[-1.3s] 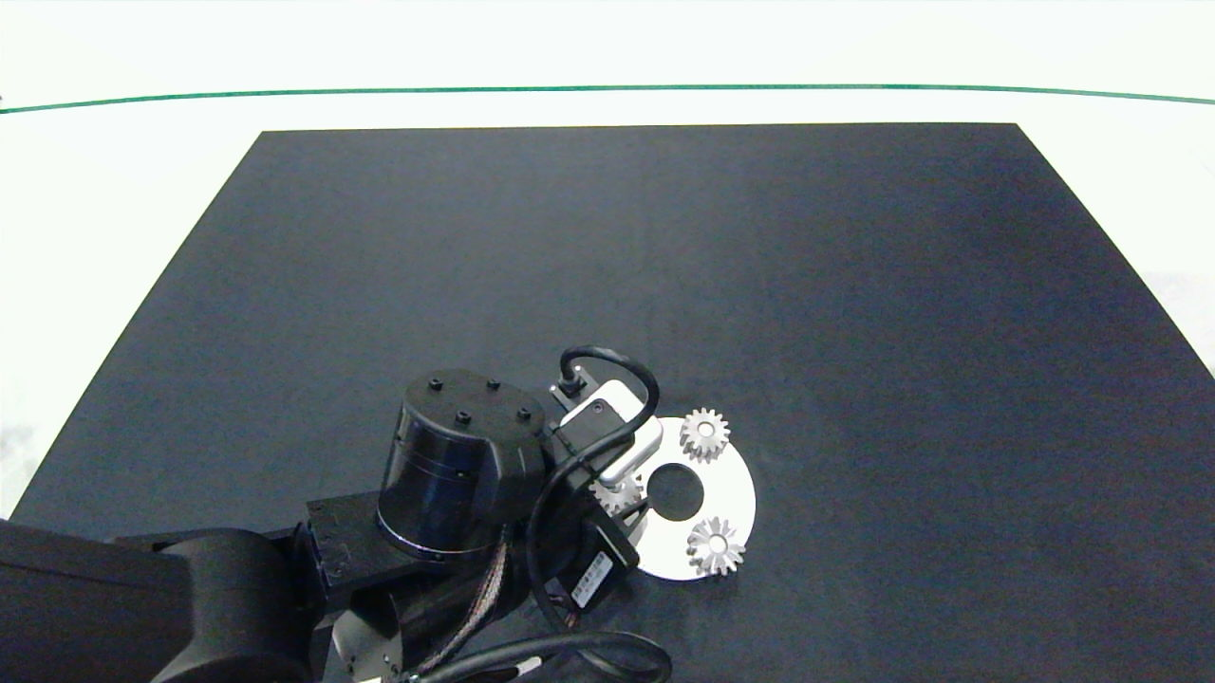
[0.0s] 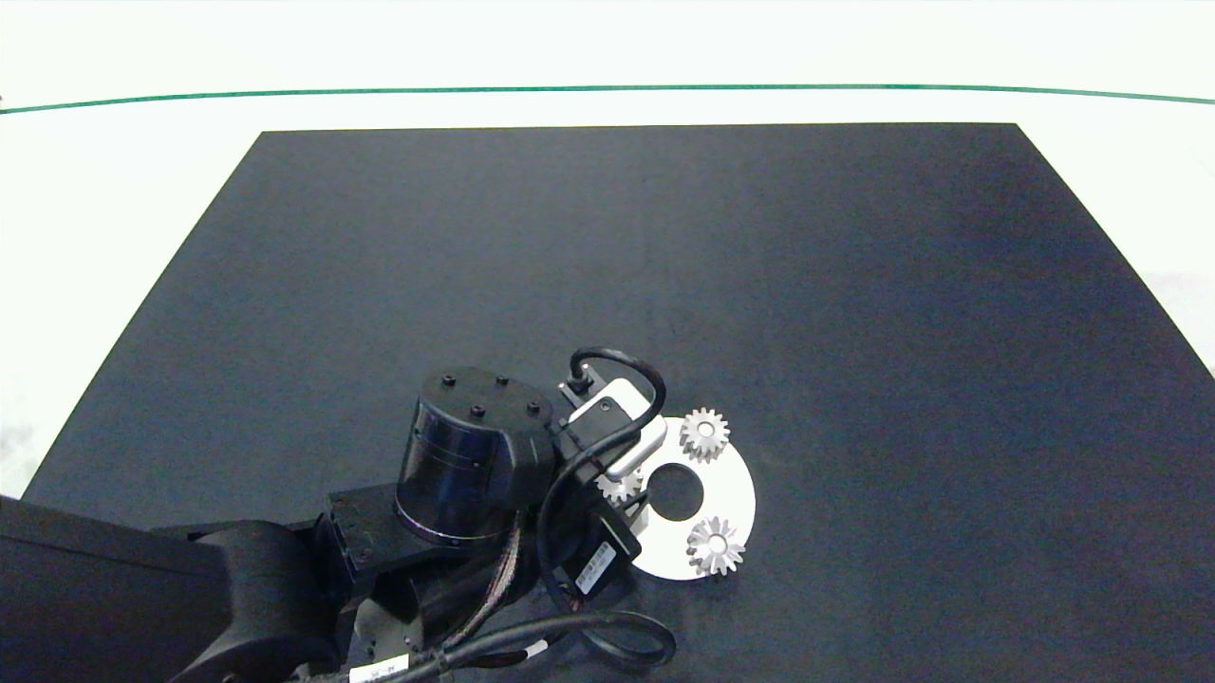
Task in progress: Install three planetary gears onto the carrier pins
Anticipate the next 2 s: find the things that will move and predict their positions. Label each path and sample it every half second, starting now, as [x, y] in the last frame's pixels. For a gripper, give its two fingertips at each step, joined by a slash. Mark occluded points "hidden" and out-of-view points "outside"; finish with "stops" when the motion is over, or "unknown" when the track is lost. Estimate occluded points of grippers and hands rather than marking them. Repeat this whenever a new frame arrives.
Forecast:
robot's left gripper: [619, 470]/[628, 480] [618, 474]/[626, 485] [619, 477]/[628, 488] [588, 443]/[663, 536] [585, 438]/[661, 530]

